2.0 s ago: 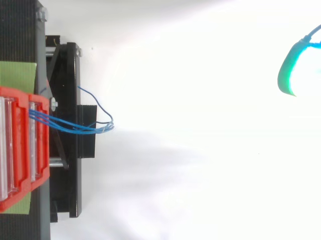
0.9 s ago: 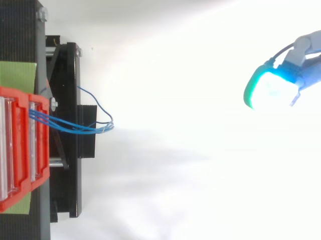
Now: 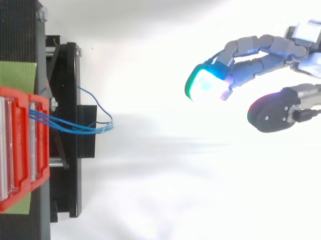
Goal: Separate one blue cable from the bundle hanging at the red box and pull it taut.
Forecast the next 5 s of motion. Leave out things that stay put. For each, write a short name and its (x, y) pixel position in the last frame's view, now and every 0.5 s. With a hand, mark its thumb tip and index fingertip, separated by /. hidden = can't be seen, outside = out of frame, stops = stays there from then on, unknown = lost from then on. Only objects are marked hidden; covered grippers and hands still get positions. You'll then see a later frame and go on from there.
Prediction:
blue cable: (86, 128) (86, 128) (86, 128) (86, 129) (83, 135) (80, 142) (80, 148) (80, 154) (82, 154) (82, 156) (80, 163)
blue cable: (84, 131) (84, 131) (84, 131) (84, 132) (81, 139) (78, 147) (77, 153) (77, 158) (77, 163) (77, 165) (76, 167)
blue cable: (81, 133) (81, 133) (81, 133) (81, 134) (79, 140) (76, 147) (75, 153) (75, 159) (75, 164) (75, 166) (74, 167)
robot hand: (248, 114)/(199, 99) (203, 109)/(168, 95) (155, 107)/(128, 93) (123, 125)/(103, 108) (114, 156)/(94, 131) (110, 170)/(92, 145) (104, 172)/(90, 155) (99, 174)/(89, 164) (96, 176)/(89, 173) (96, 179)/(89, 176) (97, 185)/(88, 178)

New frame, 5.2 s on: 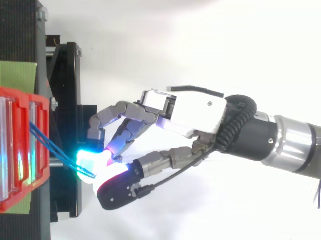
blue cable: (79, 166) (78, 164) (82, 155) (90, 146) (93, 140) (95, 134) (103, 123) (111, 113) (116, 106) stops
blue cable: (76, 167) (74, 168) (74, 167) (79, 167) (85, 161) (90, 155) (98, 146) (105, 136) (109, 131) stops
blue cable: (74, 168) (72, 169) (72, 168) (76, 171) (82, 165) (87, 159) (93, 151) (98, 143) (98, 141) (91, 147) (84, 149)
robot hand: (97, 188)/(88, 179) (94, 186)/(80, 179) (92, 184)/(78, 179) (93, 184)/(81, 181) (102, 180)/(92, 176) (112, 175)/(102, 171) (115, 160)/(105, 160) (117, 146)/(107, 149) (122, 142)/(110, 142) (126, 148)/(112, 142) (122, 138)/(114, 142)

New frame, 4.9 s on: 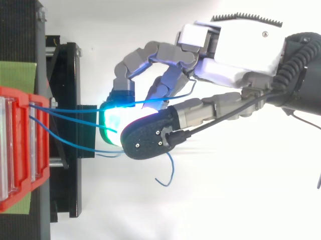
blue cable: (118, 106) (117, 106) (118, 98) (114, 103) (114, 101) (113, 98) (113, 103) (113, 110) (114, 114) (115, 116) (116, 119)
blue cable: (111, 130) (110, 131) (100, 125) (89, 121) (85, 120) (83, 120) (83, 121) (83, 122) stops
blue cable: (84, 149) (81, 149) (78, 149) (77, 149) (74, 147) stops
robot hand: (121, 136)/(114, 142) (124, 145)/(115, 143) (137, 148)/(120, 130) (140, 125)/(126, 122) (137, 111)/(125, 120) (136, 93)/(125, 106) (133, 96)/(125, 107) (130, 105)/(124, 114) (130, 109)/(125, 118) (132, 111)/(126, 122) (134, 113)/(128, 126)

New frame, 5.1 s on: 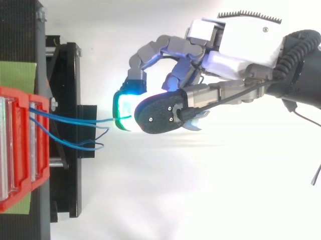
blue cable: (116, 119) (117, 122) (118, 126) (118, 127) (118, 124) (116, 125) (116, 119) (115, 114) stops
robot hand: (134, 113)/(128, 127) (134, 118)/(129, 130) (134, 122)/(131, 132) (134, 122)/(132, 134) (135, 118)/(132, 136) (126, 121)/(124, 130) (123, 113)/(123, 129) (124, 115)/(122, 129) (126, 123)/(122, 128) (127, 126)/(122, 128) (126, 124)/(122, 129)

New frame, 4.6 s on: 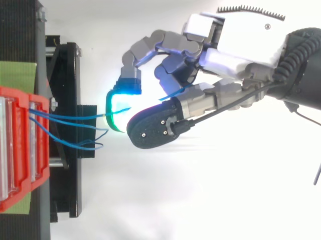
robot hand: (127, 127)/(122, 128) (126, 123)/(122, 130) (123, 119)/(122, 130) (123, 121)/(122, 130) (124, 126)/(121, 133) stops

